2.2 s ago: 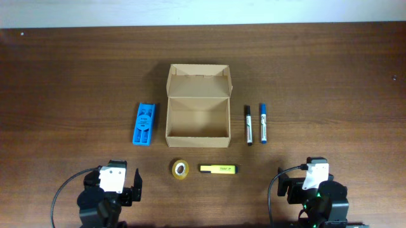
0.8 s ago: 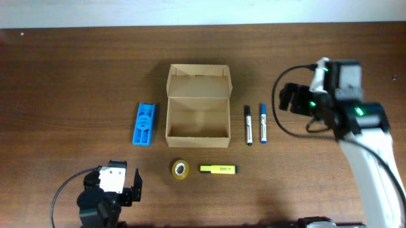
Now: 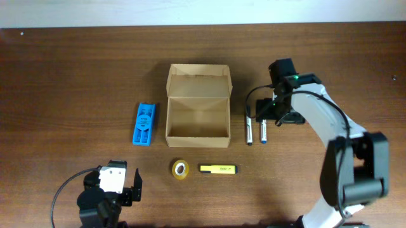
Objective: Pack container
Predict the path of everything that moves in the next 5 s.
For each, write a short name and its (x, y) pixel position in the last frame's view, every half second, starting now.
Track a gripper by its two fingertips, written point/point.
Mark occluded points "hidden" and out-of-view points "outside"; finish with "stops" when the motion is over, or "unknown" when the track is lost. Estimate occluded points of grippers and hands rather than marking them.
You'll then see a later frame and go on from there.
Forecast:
blue-capped marker: (263, 124) (263, 124) (264, 124) (265, 124) (266, 112) (230, 106) (210, 114) (195, 126) stops
robot's right gripper: (260, 120)/(288, 121) (259, 123)/(282, 121) (259, 124)/(272, 124) (263, 123)/(265, 123) (264, 112)/(265, 112) (229, 101)/(229, 101) (193, 112)/(195, 109) (194, 121)/(198, 115) (187, 122)/(207, 100) (247, 91)/(281, 83) (255, 119)/(286, 120)

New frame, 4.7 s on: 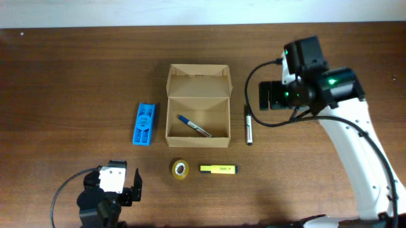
black-capped marker: (249, 125) (249, 125) (249, 125) (249, 125) (252, 125) (251, 118) (226, 112) (211, 108) hidden (201, 122) (201, 122)
robot's right gripper: (261, 99)/(295, 98) (250, 122)/(279, 123) (244, 127)/(269, 128) (245, 129)/(261, 130) (252, 130)/(253, 130) (251, 122)/(252, 122) (246, 103)/(247, 103) (202, 113)/(204, 110) (202, 120)/(204, 117) (198, 127)/(206, 114) (199, 129)/(214, 104)

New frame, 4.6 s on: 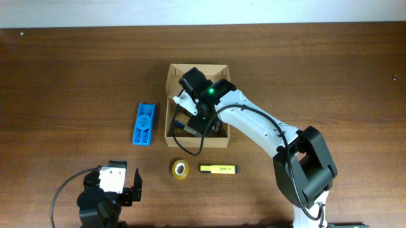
yellow highlighter: (218, 169) (218, 169) (218, 169) (218, 169) hidden hidden (218, 169) (218, 169) (216, 175) (212, 184) (196, 168)
robot's right gripper: (198, 129)/(208, 112) (200, 130)/(216, 104) (229, 156)/(245, 123) (225, 201)/(231, 167) (214, 199)/(219, 168) (207, 191)/(213, 162) (211, 184)/(217, 159) (212, 176)/(215, 165) (211, 177)/(213, 171) (206, 186)/(207, 183) (194, 175)/(195, 172)

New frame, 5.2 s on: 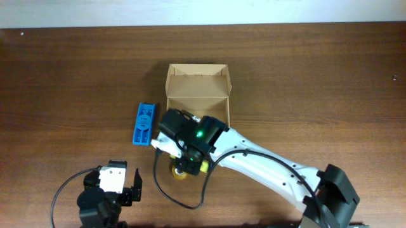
yellow highlighter: (190, 161) (195, 143) (200, 125) (199, 126) stops
robot's left gripper: (102, 168)/(136, 170) (102, 168)/(136, 170) (102, 168)/(136, 170) (102, 168)/(136, 170) (102, 168)/(136, 170) (102, 168)/(136, 170) (102, 168)/(136, 170) (102, 168)/(136, 170) (95, 159)/(132, 162) (110, 110)/(144, 118) (121, 112)/(151, 113)
robot's right gripper: (184, 162)/(185, 159) (184, 119)/(187, 114) (195, 116)/(197, 112) (189, 130)/(201, 104) (210, 119)/(231, 87) (267, 162)/(299, 135) (279, 177)/(314, 155) stops

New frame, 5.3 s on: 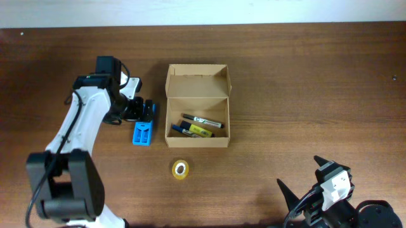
blue plastic whiteboard eraser: (144, 124) (144, 124) (144, 125) (143, 125) (141, 116) (138, 95) (177, 94) (199, 117) (197, 120) (194, 123) (193, 125)
robot's left gripper: (124, 118)/(153, 118) (127, 126)/(154, 127) (130, 129)/(152, 132) (133, 130)/(151, 133) (137, 129)/(150, 129) (132, 105)/(146, 105) (167, 97)/(181, 103) (185, 113)/(196, 124) (184, 115)/(194, 126) (181, 112)/(197, 129) (166, 106)/(194, 115)

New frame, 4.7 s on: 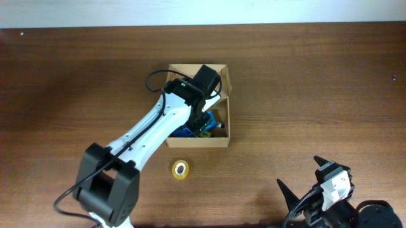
robot's left gripper: (181, 110)/(198, 126) (162, 114)/(192, 119) (155, 178)/(182, 167) (164, 188)/(183, 167) (171, 189)/(184, 166) (176, 184)/(188, 161) (172, 184)/(182, 161) (178, 175)/(182, 166) (168, 173)/(173, 163) (181, 121)/(192, 117) (188, 115)/(200, 112)

